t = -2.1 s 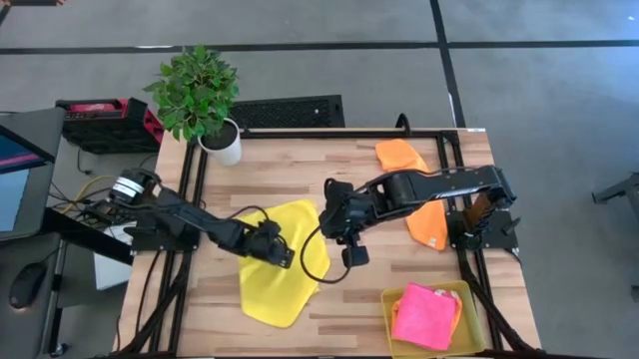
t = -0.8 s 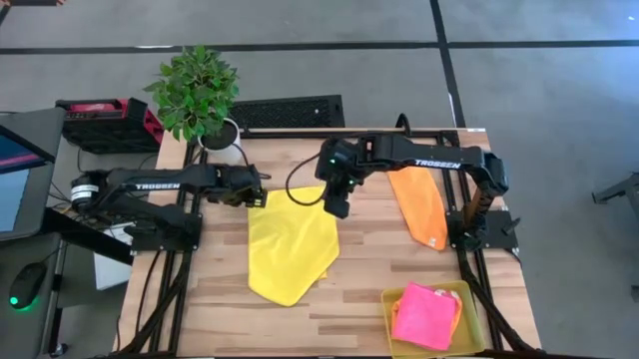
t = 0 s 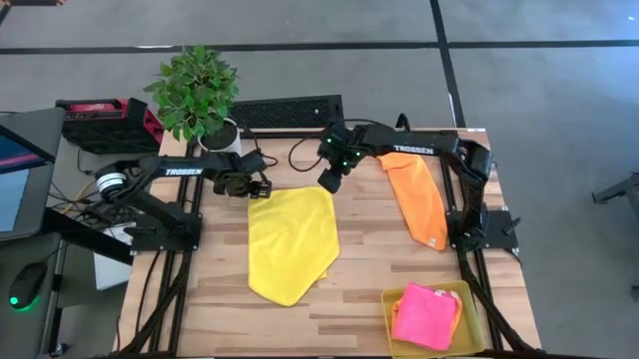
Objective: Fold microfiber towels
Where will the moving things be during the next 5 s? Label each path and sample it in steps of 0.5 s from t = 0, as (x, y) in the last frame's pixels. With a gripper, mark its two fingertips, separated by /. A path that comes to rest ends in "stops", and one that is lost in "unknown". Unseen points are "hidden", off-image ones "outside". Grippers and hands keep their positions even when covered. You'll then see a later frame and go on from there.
yellow microfiber towel: (292, 241) (291, 241) (290, 239) (293, 241) (297, 244) (297, 248) (298, 246) (297, 235) (291, 230) stops
robot's left gripper: (248, 195)/(256, 195) (245, 195)/(254, 197) (249, 196)/(250, 196) (264, 192)/(264, 192) (288, 198)/(288, 198) (296, 197)/(296, 197) (294, 190)/(294, 190) (289, 179)/(289, 179) (279, 176)/(279, 176) stops
robot's right gripper: (323, 183)/(329, 175) (322, 180)/(327, 172) (321, 175)/(324, 167) (326, 186)/(325, 177) (313, 195)/(310, 185) (304, 200)/(299, 190) (303, 205)/(298, 196) (307, 203)/(303, 195) (324, 203)/(322, 196) (334, 198)/(333, 191) (336, 193)/(336, 193)

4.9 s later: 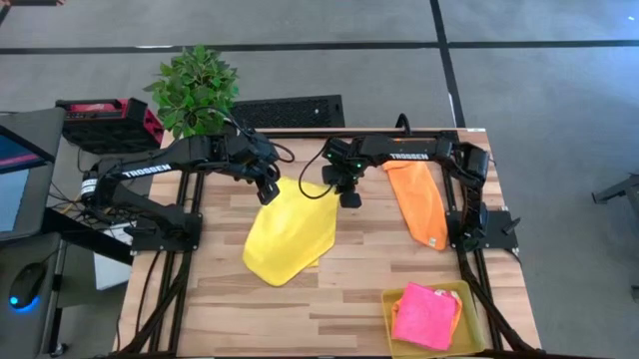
yellow microfiber towel: (291, 230) (299, 216) (316, 168) (318, 137) (318, 141) (322, 173) (326, 202) (331, 226) (334, 233) (336, 228) (336, 224)
robot's left gripper: (279, 176)/(279, 176) (271, 168)/(271, 168) (277, 127)/(277, 127) (270, 94)/(270, 94) (274, 115)/(274, 115) (274, 165)/(274, 165) (280, 220)/(280, 220) (284, 269)/(284, 269) (288, 252)/(288, 252) (291, 220)/(291, 220) (290, 207)/(291, 207)
robot's right gripper: (336, 194)/(336, 191) (343, 177)/(343, 177) (360, 132)/(360, 132) (364, 106)/(364, 106) (369, 118)/(369, 118) (371, 164)/(371, 164) (376, 219)/(376, 219) (379, 262)/(379, 262) (374, 243)/(374, 242) (368, 214)/(368, 214) (369, 205)/(369, 204)

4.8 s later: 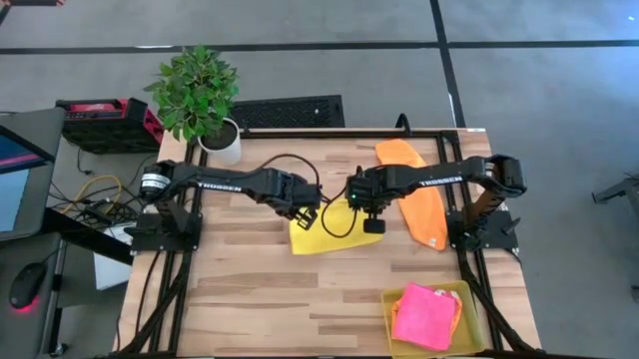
yellow microfiber towel: (336, 225) (335, 222) (335, 221) (334, 220) (334, 219) (334, 219) (334, 219) (342, 218) (350, 216) (362, 216) (373, 215)
robot's left gripper: (291, 210)/(291, 210) (288, 204)/(293, 208) (289, 222)/(295, 229) (295, 239)/(299, 249) (298, 241)/(302, 248) (296, 244)/(296, 251) (294, 241)/(294, 249) (294, 245)/(294, 246) (318, 226)/(318, 226) (343, 223)/(343, 223) (367, 217)/(367, 217)
robot's right gripper: (367, 207)/(367, 207) (368, 205)/(368, 198) (368, 209)/(369, 194) (374, 217)/(375, 200) (379, 236)/(378, 218) (379, 235)/(378, 218) (378, 235)/(377, 218) (380, 235)/(379, 217) (390, 224)/(389, 207) (402, 206)/(404, 189) (409, 204)/(411, 187)

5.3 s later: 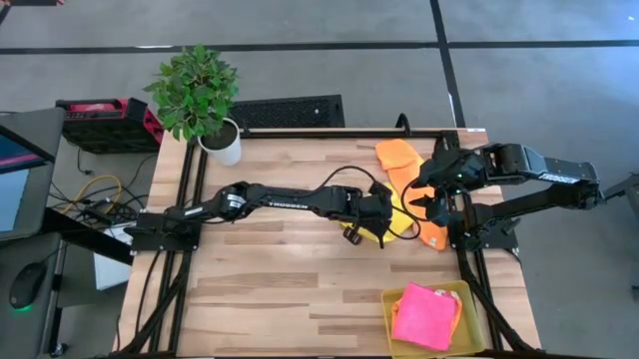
robot's left gripper: (377, 215)/(377, 215) (390, 208)/(390, 208) (394, 208)/(394, 208) (393, 207)/(393, 207) (395, 209)/(392, 214) (388, 192)/(387, 200) (361, 189)/(362, 197) (352, 192)/(354, 201) (352, 197)/(353, 206) stops
robot's right gripper: (411, 203)/(413, 187) (410, 203)/(413, 187) (410, 203)/(413, 187) (410, 203)/(413, 187) (410, 203)/(413, 187) (411, 204)/(413, 187) (411, 221)/(414, 206) (393, 236)/(401, 225) stops

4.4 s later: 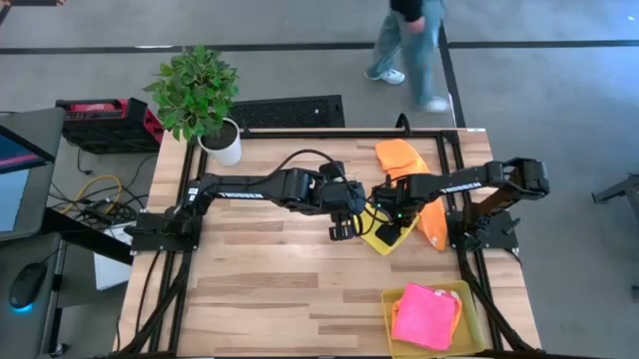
yellow microfiber towel: (384, 219) (384, 219) (384, 219) (386, 218) (395, 214) (400, 212) stops
robot's left gripper: (351, 197)/(352, 206) (349, 197)/(350, 206) (349, 197)/(350, 206) (348, 197)/(349, 206) (347, 198)/(348, 206) (346, 198)/(347, 207) (345, 198)/(346, 207) (345, 198)/(346, 207) (341, 199)/(342, 207) (322, 198)/(324, 207) (312, 215)/(314, 225)
robot's right gripper: (389, 237)/(397, 227) (392, 235)/(400, 225) (395, 230)/(396, 229) (393, 227)/(393, 227) (412, 209)/(412, 209) (419, 201)/(419, 201) (431, 204)/(431, 204) (428, 206)/(432, 203) (423, 217)/(433, 208) (410, 235)/(413, 220) (421, 263)/(415, 248)

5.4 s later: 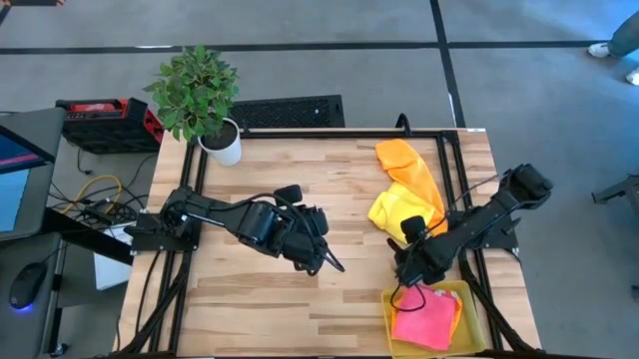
yellow microfiber towel: (401, 213) (401, 213) (401, 214) (401, 218) (413, 238) (432, 268) (433, 290) (431, 309) (429, 315) stops
robot's left gripper: (312, 216)/(314, 225) (312, 211)/(315, 220) (312, 211)/(315, 220) (312, 211)/(315, 220) (311, 216)/(316, 224) (310, 219)/(315, 228) (312, 226)/(316, 235) stops
robot's right gripper: (418, 253)/(413, 239) (414, 245)/(409, 232) (410, 239)/(409, 233) (412, 241)/(412, 240) (423, 250)/(423, 249) (439, 276)/(439, 276) (445, 313)/(445, 312) (430, 345)/(430, 344) (427, 351)/(427, 345) (432, 357)/(432, 342) (426, 335)/(425, 320)

